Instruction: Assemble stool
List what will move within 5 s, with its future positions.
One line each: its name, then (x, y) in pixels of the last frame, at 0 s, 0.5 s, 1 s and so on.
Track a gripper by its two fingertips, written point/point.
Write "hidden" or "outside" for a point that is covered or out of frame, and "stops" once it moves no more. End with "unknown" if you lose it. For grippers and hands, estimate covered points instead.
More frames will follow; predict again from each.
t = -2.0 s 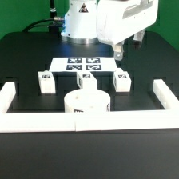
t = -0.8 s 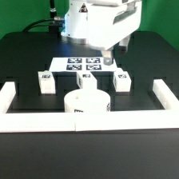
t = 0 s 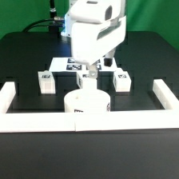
gripper: (94, 78)/(105, 68) (86, 92)/(99, 81) (93, 99)/(105, 87) (96, 96)/(102, 90) (99, 93)/(99, 93) (99, 93)/(99, 93) (100, 93)/(100, 93) (113, 94)/(113, 94) (117, 95)/(119, 93) (96, 92)/(108, 82) (84, 105)/(97, 92)

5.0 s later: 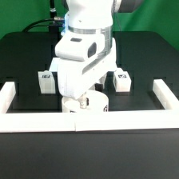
round white stool seat: (85, 104) (87, 104) (91, 104) (123, 103) (127, 103) (141, 102) (143, 103) stops
gripper: (84, 105)/(97, 92) (89, 101)/(93, 96) (97, 98)/(98, 97) (132, 95)/(132, 95) (131, 96)/(132, 95) (149, 94)/(149, 93) (148, 98)/(150, 91) (147, 102)/(151, 87) (147, 101)/(151, 86) (136, 81)/(147, 69) (132, 79)/(152, 70)

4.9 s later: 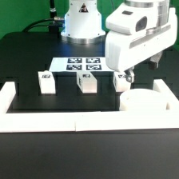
white stool leg: (122, 80) (122, 80) (122, 80) (122, 80) (122, 80) (122, 80) (122, 80) (124, 80) (125, 77) (129, 67) (139, 52)
gripper: (133, 81)/(150, 70) (122, 75)/(150, 71) (116, 75)/(143, 72) (112, 73)/(139, 70) (113, 76)/(139, 74) (112, 81)/(137, 79) (111, 81)/(136, 80) (117, 81)/(130, 80) (117, 80)/(130, 78) (123, 66)/(138, 64) (127, 56)/(142, 53)

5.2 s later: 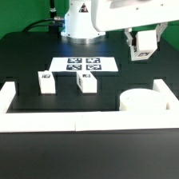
white stool leg: (143, 45) (152, 47) (161, 49) (164, 63) (161, 66) (157, 74) (159, 66) (158, 66) (157, 71) (161, 57) (160, 47)
gripper: (134, 45)/(150, 42) (139, 48)/(156, 45) (150, 45)/(168, 43) (155, 58)/(171, 56) (151, 64)/(167, 62) (147, 70)/(162, 68) (150, 69)/(165, 67) (148, 66)/(163, 64) (147, 71)/(162, 69) (151, 59)/(166, 57) (146, 46)/(162, 44)

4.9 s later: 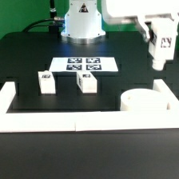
white stool leg: (162, 43) (150, 65) (159, 66) (171, 74) (169, 77) (165, 78) (164, 81) (163, 80) (162, 81) (160, 82) (160, 82)
gripper: (151, 40)/(167, 39) (138, 67)/(153, 65) (149, 60)/(165, 58) (161, 72)/(177, 69) (159, 75)/(175, 72) (156, 76)/(171, 73) (154, 79)/(169, 77) (153, 79)/(168, 77) (146, 82)/(174, 78) (146, 82)/(174, 78) (149, 77)/(177, 72)

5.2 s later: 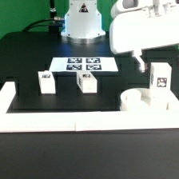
white stool leg: (160, 82) (160, 82) (160, 82) (160, 82) (160, 82) (160, 82) (161, 82) (164, 83) stops
gripper: (148, 71)/(177, 66) (143, 71)/(174, 65) (143, 67)/(174, 62) (147, 70)/(177, 68) (143, 81)/(175, 79) (150, 81)/(170, 80) (153, 80)/(169, 82) (164, 81)/(172, 86) (168, 80)/(170, 87) (166, 72)/(176, 81) (161, 63)/outside

